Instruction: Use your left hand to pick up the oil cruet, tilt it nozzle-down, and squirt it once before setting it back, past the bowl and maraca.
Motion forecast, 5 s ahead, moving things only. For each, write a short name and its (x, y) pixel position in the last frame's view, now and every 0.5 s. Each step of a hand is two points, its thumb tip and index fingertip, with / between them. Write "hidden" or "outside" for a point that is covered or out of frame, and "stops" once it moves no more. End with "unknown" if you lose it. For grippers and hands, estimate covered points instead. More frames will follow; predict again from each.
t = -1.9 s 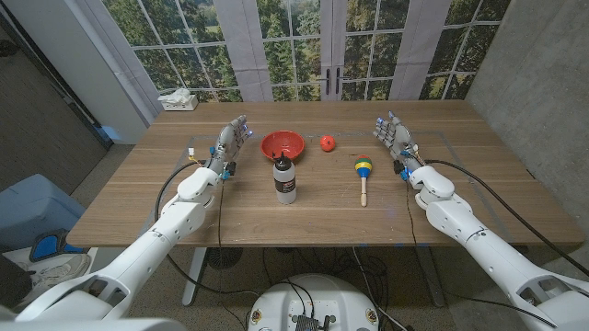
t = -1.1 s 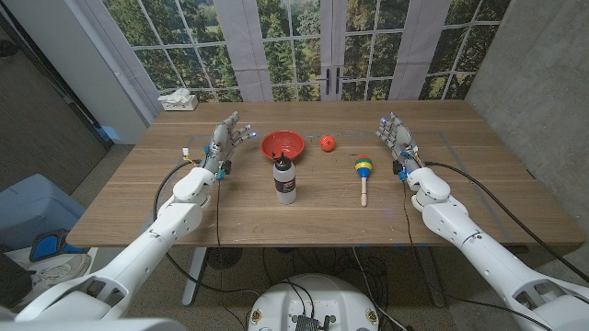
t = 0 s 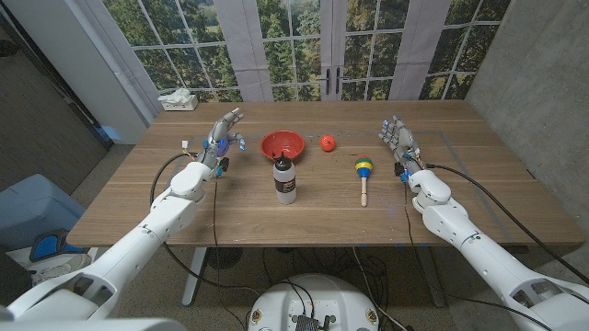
left robot hand: (243, 114)/(238, 109) (249, 118)/(242, 112) (255, 122)/(244, 116) (256, 129)/(245, 120) (258, 137)/(246, 125) (258, 143)/(247, 130) (259, 151)/(247, 135) (258, 160)/(248, 142) (258, 169)/(248, 149) (260, 175)/(251, 154) (267, 182)/(258, 157)
right robot hand: (394, 116)/(385, 121) (394, 115)/(385, 121) (394, 115)/(385, 121) (396, 116)/(387, 122) (398, 117)/(389, 123) (400, 118)/(392, 125) (401, 119)/(394, 127) (403, 121)/(396, 129) (405, 123)/(399, 130) (406, 125)/(400, 132) (409, 127)/(402, 135)

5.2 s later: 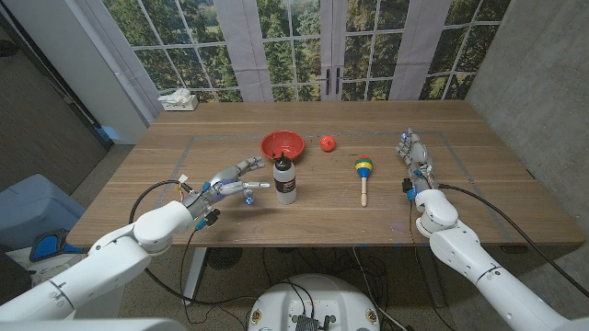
translucent squeeze bottle with black nozzle: (284, 180) (284, 180) (284, 180) (286, 179) (288, 179) (288, 177) (281, 174) (267, 169) (255, 164) (246, 159) (237, 152)
left robot hand: (270, 185)/(260, 158) (279, 188)/(273, 161) (286, 188)/(279, 163) (291, 187)/(285, 165) (296, 185)/(290, 168) (297, 183)/(292, 168) (290, 179)/(285, 164) (277, 173)/(273, 158) (265, 168)/(259, 153) (256, 164)/(249, 148) (249, 155)/(241, 141)
right robot hand: (410, 128)/(403, 135) (413, 131)/(407, 138) (418, 131)/(410, 139) (420, 131)/(412, 139) (421, 131)/(413, 139) (422, 131)/(414, 139) (419, 131)/(412, 138) (417, 129)/(409, 136) (414, 127)/(406, 135) (410, 126)/(403, 133) (407, 123)/(399, 130)

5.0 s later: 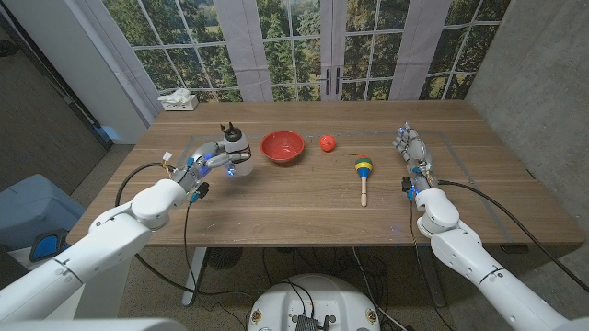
translucent squeeze bottle with black nozzle: (237, 152) (235, 143) (234, 136) (233, 129) (233, 124) (231, 117) (228, 112) (227, 106) (230, 99) (234, 94) (238, 91)
left robot hand: (249, 155)/(241, 141) (247, 147)/(238, 133) (245, 139)/(237, 126) (244, 134)/(237, 120) (243, 128)/(236, 115) (241, 122)/(233, 109) (238, 116)/(231, 103) (236, 111)/(231, 97) (236, 107)/(235, 91) (237, 104)/(240, 87) (239, 102)/(244, 84)
right robot hand: (407, 123)/(399, 130) (403, 122)/(396, 129) (401, 121)/(393, 128) (398, 120)/(391, 126) (396, 118)/(388, 124) (396, 117)/(387, 123) (397, 118)/(389, 124) (400, 119)/(391, 125) (402, 121)/(394, 126) stops

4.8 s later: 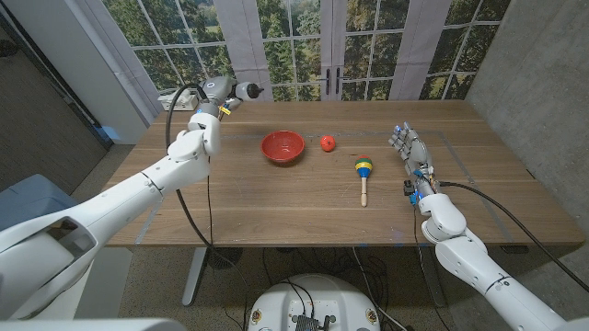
translucent squeeze bottle with black nozzle: (237, 92) (241, 91) (248, 89) (252, 90) (253, 95) (252, 97) (253, 98) (253, 99) (254, 98) (257, 96) (260, 93)
left robot hand: (238, 103)/(242, 85) (241, 102)/(247, 83) (246, 100)/(253, 80) (249, 100)/(260, 82) (249, 104)/(260, 87) (248, 106)/(260, 89) (249, 106)/(260, 90) (250, 107)/(261, 91) (251, 107)/(262, 90) (254, 104)/(265, 86) (256, 102)/(267, 81)

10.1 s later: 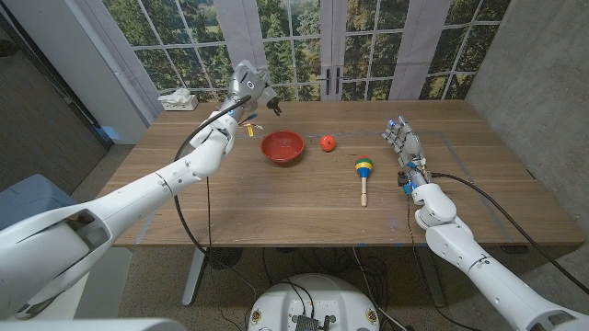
translucent squeeze bottle with black nozzle: (263, 90) (260, 90) (257, 90) (254, 91) (252, 95) (249, 98) (248, 105) (251, 115) (254, 126) (258, 137) (264, 150)
left robot hand: (258, 100)/(269, 78) (256, 102)/(265, 79) (254, 104)/(262, 79) (252, 106)/(258, 81) (253, 107)/(255, 85) (250, 111)/(251, 90) (247, 117)/(252, 99) (249, 125)/(256, 109) (251, 134)/(259, 120) (253, 143)/(263, 130) (259, 154)/(268, 142)
right robot hand: (400, 117)/(390, 121) (399, 116)/(390, 121) (398, 115)/(389, 121) (397, 115)/(388, 121) (396, 117)/(387, 122) (396, 118)/(387, 125) (396, 119)/(387, 127) (393, 118)/(385, 126) (390, 118)/(383, 126) stops

